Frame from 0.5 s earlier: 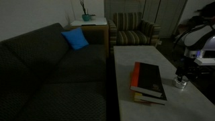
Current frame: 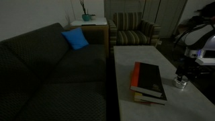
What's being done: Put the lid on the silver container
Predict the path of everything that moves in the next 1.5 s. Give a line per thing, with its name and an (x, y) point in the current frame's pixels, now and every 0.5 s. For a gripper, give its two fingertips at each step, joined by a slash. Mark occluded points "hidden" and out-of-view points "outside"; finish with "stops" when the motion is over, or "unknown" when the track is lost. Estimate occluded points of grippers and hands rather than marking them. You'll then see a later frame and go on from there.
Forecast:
gripper: (191, 81)/(180, 81) (188, 80)/(178, 80) (189, 80)/(178, 79) (192, 78)/(179, 77)

